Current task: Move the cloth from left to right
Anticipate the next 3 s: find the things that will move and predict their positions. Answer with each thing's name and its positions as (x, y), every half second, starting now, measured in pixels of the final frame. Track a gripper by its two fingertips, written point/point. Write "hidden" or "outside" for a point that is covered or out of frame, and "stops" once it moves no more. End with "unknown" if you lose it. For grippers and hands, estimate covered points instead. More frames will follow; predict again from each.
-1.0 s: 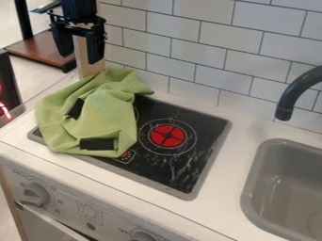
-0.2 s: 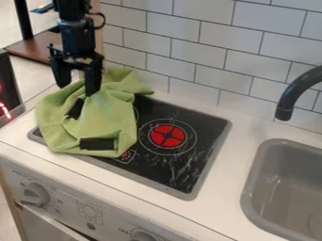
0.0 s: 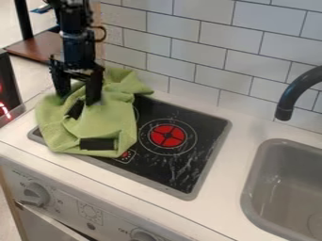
green cloth: (92, 114) (93, 114) (100, 118) (117, 126) (134, 134) (142, 137) (144, 136)
black robot gripper: (63, 97)/(92, 105) (69, 107)/(96, 114) (79, 114)/(105, 120) (97, 123)/(124, 130) (115, 133)/(142, 140) (124, 135)/(153, 142) (123, 110)/(151, 120)

